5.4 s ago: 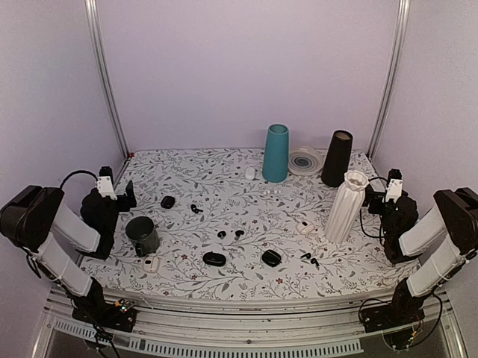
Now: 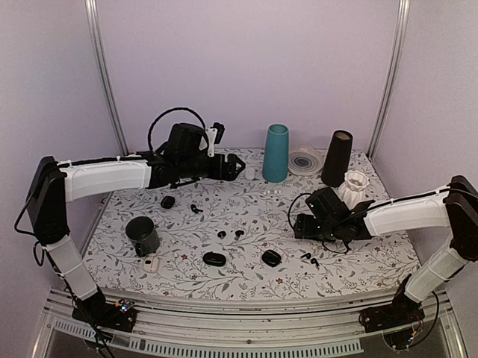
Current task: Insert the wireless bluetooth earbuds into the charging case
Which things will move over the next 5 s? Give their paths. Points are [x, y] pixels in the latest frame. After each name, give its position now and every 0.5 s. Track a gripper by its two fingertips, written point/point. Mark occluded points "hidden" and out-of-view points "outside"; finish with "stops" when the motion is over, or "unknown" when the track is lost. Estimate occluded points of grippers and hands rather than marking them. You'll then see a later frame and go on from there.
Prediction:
white ribbed vase: [346, 207] [349, 205] [353, 204] [356, 203] [360, 202] [363, 201] [367, 200] [370, 199] [373, 198] [377, 196] [380, 195]
robot's right gripper: [295, 226]/[317, 230] [298, 224]/[320, 228] [305, 219]/[327, 225] [317, 215]/[337, 223] [330, 210]/[349, 220] [324, 209]/[345, 218] [324, 206]/[344, 215] [335, 211]/[355, 220] [337, 212]/[357, 222] [306, 213]/[327, 219] [288, 223]/[309, 224]

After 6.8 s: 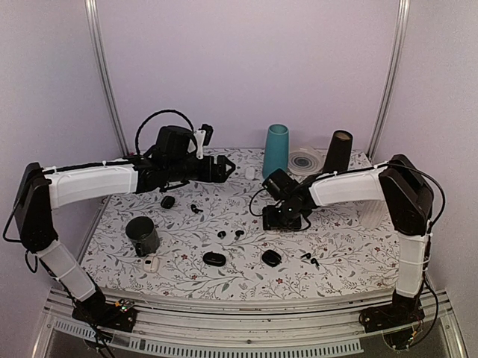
white earbud charging case: hidden hidden hidden [259, 188] [257, 185] [255, 181] [252, 175] [247, 163] [241, 151] [238, 144] [239, 145]
robot's left gripper: [210, 166]/[234, 168] [212, 168]/[235, 168] [223, 185]/[240, 177] [239, 193]/[249, 184] [245, 190]/[252, 184] [250, 187]/[254, 183] [253, 187]/[255, 185] [251, 190]/[253, 188] [238, 154]/[239, 154] [235, 144]/[236, 146] [237, 146]/[236, 148]
robot's right gripper: [264, 226]/[283, 227] [267, 230]/[280, 228] [272, 222]/[284, 219] [258, 198]/[269, 193] [251, 192]/[262, 186] [250, 191]/[260, 184] [249, 192]/[259, 184] [244, 192]/[264, 178] [259, 150]/[277, 146] [255, 146]/[267, 142] [253, 145]/[262, 142]

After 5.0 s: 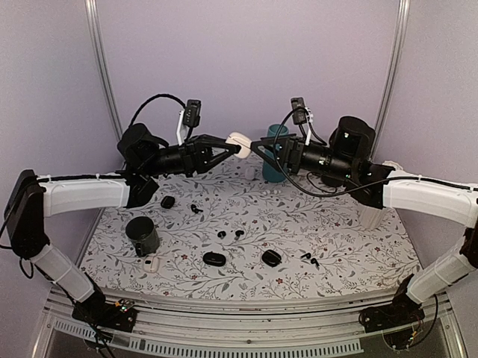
white earbud charging case: [239, 145] [241, 146] [243, 151] [247, 156] [247, 155] [246, 155] [245, 155] [244, 156] [243, 164] [244, 168] [247, 170]
robot's left gripper: [237, 146]/[236, 149] [239, 149]/[237, 151] [241, 156]/[239, 158] [243, 159]/[242, 162] [243, 158]/[242, 160] [243, 159]/[242, 162] [244, 158]/[242, 164] [239, 162]/[237, 174] [239, 169]/[238, 182] [244, 173]/[244, 179] [247, 177]/[247, 182]
robot's right gripper: [252, 146]/[262, 142] [247, 147]/[258, 142] [252, 146]/[263, 143] [256, 143]/[268, 141] [260, 149]/[265, 145] [251, 155]/[251, 154] [250, 155]/[250, 155] [250, 151]/[251, 150] [248, 161]/[249, 160] [248, 163]/[248, 161] [247, 163]/[250, 156]

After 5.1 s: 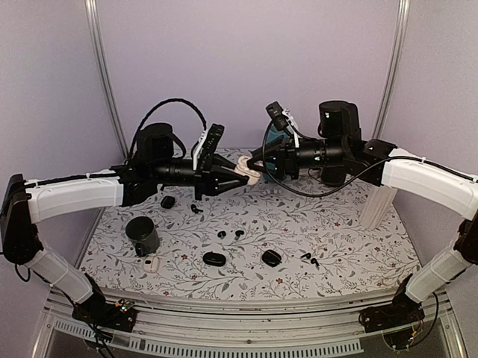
white earbud charging case: [248, 170] [249, 167] [245, 165] [243, 164] [241, 163] [239, 162] stops
robot's left gripper: [247, 176]/[247, 181] [247, 172]/[247, 176] [242, 171]/[242, 175] [241, 170]/[242, 173] [239, 168]/[240, 171] [239, 169]/[239, 172] stops
robot's right gripper: [248, 164]/[253, 156] [265, 157]/[279, 145] [290, 165]/[310, 162] [308, 225]/[325, 230] [319, 239]/[329, 243] [322, 242]/[329, 245] [317, 239]/[322, 241] [318, 228]/[324, 230] [314, 226]/[322, 229] [314, 226]/[327, 229] [322, 230]/[335, 232]

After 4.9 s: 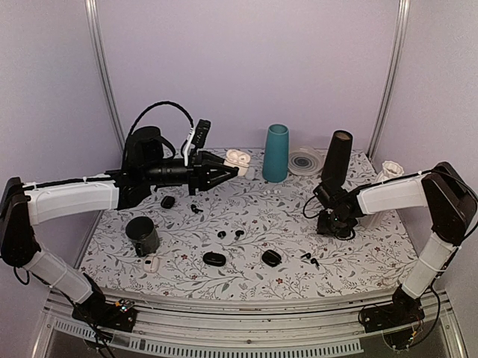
robot's right gripper: [322, 229]/[335, 232] [320, 224]/[329, 227] [319, 227]/[327, 233] [315, 220]/[323, 225] [316, 219]/[325, 222] [314, 222]/[322, 223] [314, 223]/[321, 223] [312, 225]/[320, 225] [313, 225]/[316, 224] [311, 222]/[314, 222] [301, 181]/[304, 182]

